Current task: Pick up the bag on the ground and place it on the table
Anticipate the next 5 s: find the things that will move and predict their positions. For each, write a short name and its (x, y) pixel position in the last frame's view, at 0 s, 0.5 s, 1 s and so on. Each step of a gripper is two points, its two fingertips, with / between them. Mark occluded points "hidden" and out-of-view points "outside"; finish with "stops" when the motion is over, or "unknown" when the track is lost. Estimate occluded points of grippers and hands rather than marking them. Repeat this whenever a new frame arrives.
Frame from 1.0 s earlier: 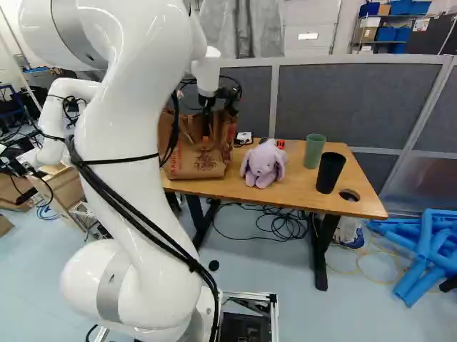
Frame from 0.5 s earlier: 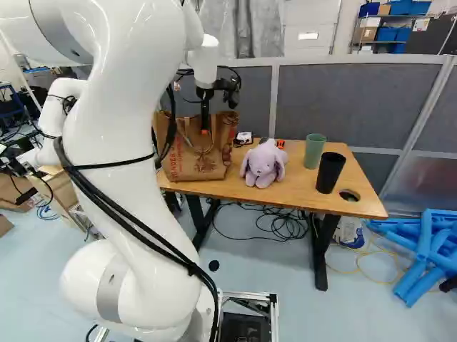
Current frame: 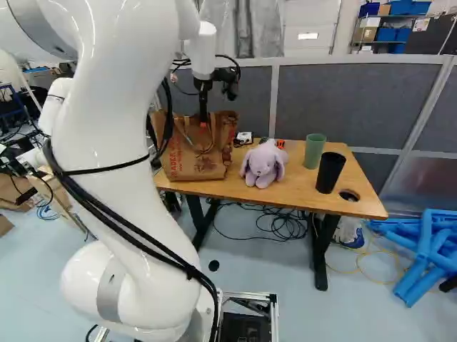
brown Trader Joe's bag: (194, 145) (194, 145) (194, 145) (198, 142) (202, 138) (204, 133) stops
robot gripper: (203, 127)/(205, 123) (202, 121)/(204, 117) (201, 115)/(203, 111) (201, 113)/(203, 110) (201, 113)/(203, 110) (201, 114)/(203, 110) (203, 116)/(204, 112) (208, 122)/(210, 118) (216, 131)/(218, 127) (225, 139)/(227, 135) (233, 148)/(235, 144)

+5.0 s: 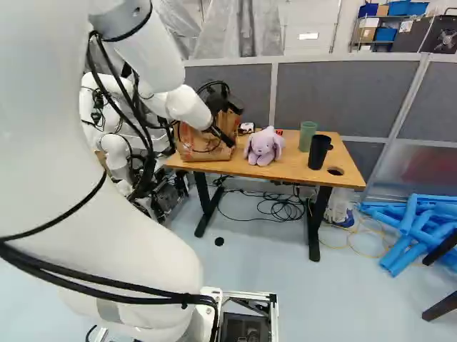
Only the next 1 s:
robot gripper: (233, 148)/(235, 144) (236, 155)/(236, 150) (238, 161)/(237, 156)

